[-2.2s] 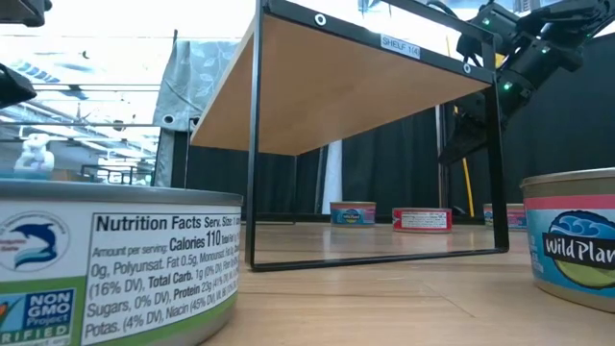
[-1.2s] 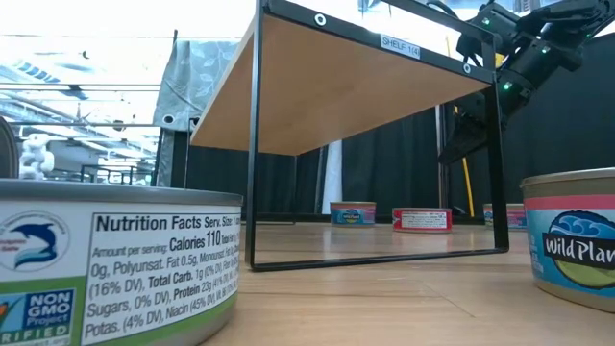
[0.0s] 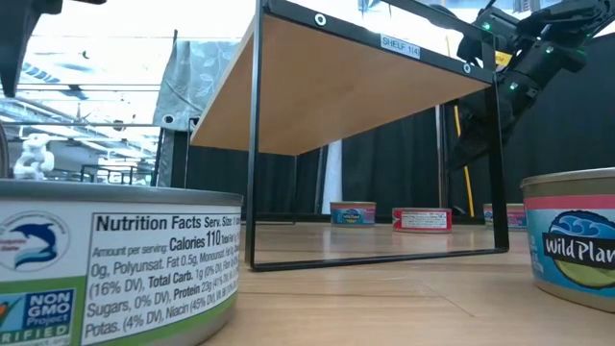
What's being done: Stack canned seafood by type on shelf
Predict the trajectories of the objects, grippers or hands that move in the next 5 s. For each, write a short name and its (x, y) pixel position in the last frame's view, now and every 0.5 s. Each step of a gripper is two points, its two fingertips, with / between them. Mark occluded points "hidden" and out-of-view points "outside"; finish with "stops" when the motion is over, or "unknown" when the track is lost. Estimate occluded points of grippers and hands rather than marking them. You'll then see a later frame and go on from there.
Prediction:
teal seafood can: (0, 171) (1, 171) (17, 86) hidden hidden hidden hidden hidden hidden hidden hidden
robot's left gripper: (8, 101)/outside (4, 159)/outside (52, 63)/outside outside outside (259, 13)/(267, 2) (270, 45)/(276, 33) (268, 63)/(273, 49) (259, 81)/(264, 68) (258, 90)/(265, 76) (255, 95)/(266, 76)
robot's right gripper: (448, 168)/(451, 170) (449, 168)/(451, 170) (419, 104)/(419, 109) outside outside outside/(401, 4) (397, 30)/(398, 38) (399, 38)/(401, 45) stops

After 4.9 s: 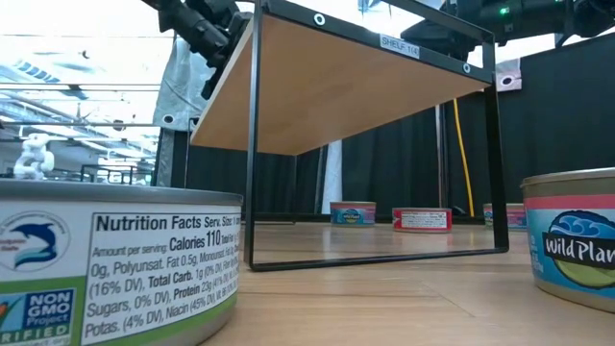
red seafood can: (422, 220) (422, 220) (422, 220) (422, 220) (421, 220) (418, 220) (417, 217) (416, 208) (406, 202) (396, 202) (401, 200)
robot's left gripper: (255, 97)/(266, 78) (233, 45)/(240, 24) (224, 23)/outside (204, 8)/outside (200, 5)/outside (202, 13)/outside stops
robot's right gripper: (399, 36)/(401, 43) (418, 80)/(422, 85) (462, 140)/(465, 144) (470, 147)/(472, 151) (453, 184)/(453, 184) (445, 210)/(445, 210) (455, 216)/(455, 216) (474, 221)/(474, 221) (447, 152)/(444, 155) (410, 164)/(403, 166) (405, 196)/(399, 194)

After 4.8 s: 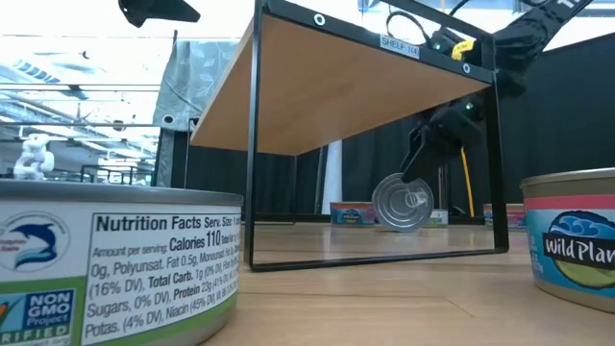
red seafood can: (403, 202) (398, 196) (396, 156) (378, 65) (348, 13) hidden hidden hidden hidden hidden hidden
robot's left gripper: (200, 16)/outside (200, 17)/outside (200, 18)/outside (202, 14)/outside (206, 5)/outside (205, 7)/outside stops
robot's right gripper: (403, 182)/(396, 181) (406, 206)/(402, 204) (412, 170)/(410, 170) (386, 38)/(388, 50) (330, 14)/(330, 33) (305, 60)/(306, 79) (303, 68)/(308, 95) (302, 56)/(307, 97) (307, 68)/(309, 103) (316, 75)/(315, 100) (323, 87)/(316, 99)

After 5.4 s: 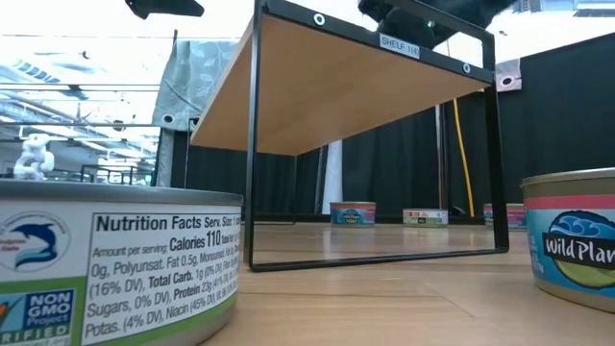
red seafood can: hidden hidden hidden hidden hidden hidden (581, 198) (544, 200) (516, 202) (502, 202) (492, 195)
robot's right gripper: (338, 80)/(332, 87) (476, 66)/(461, 90) outside outside outside (610, 218)/(610, 218) (606, 245)/(606, 245) (581, 244)/(581, 244) (543, 143)/(546, 144) (497, 156)/(517, 155) (491, 176)/(512, 169)

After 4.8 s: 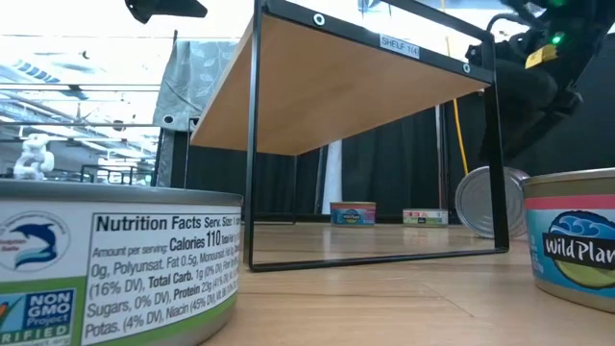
red seafood can: (494, 202) (489, 185) (484, 168) (434, 112) (354, 29) hidden hidden hidden hidden hidden hidden
robot's right gripper: (486, 164)/(509, 160) (497, 187)/(513, 179) (497, 194)/(501, 190) (443, 82)/(445, 86) (353, 6)/(353, 4) (321, 58)/(318, 46) (316, 63)/(312, 49) (302, 52)/(300, 40) (298, 39)/(294, 38) (293, 33)/(292, 35) (302, 24)/(300, 27)

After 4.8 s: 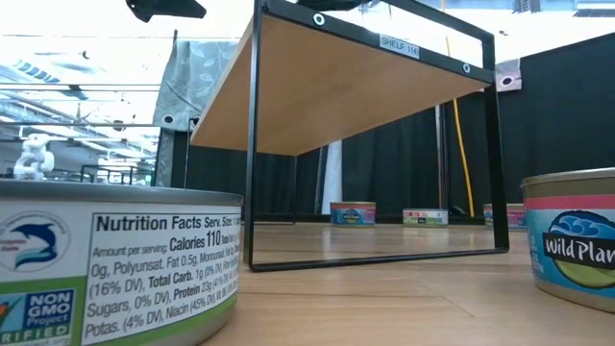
robot's left gripper: (206, 12)/outside (207, 11)/outside (206, 12)/outside (143, 9)/outside (43, 117)/outside (64, 139)/(48, 124) (2, 180)/(0, 179) outside outside outside (47, 167)/(47, 167)
robot's right gripper: (297, 7)/(295, 14) (303, 35)/(303, 35) outside/(328, 1) (457, 25)/(445, 41) (472, 49)/(466, 59) (469, 70)/(467, 71) (468, 88)/(466, 79) (465, 90)/(463, 78) stops

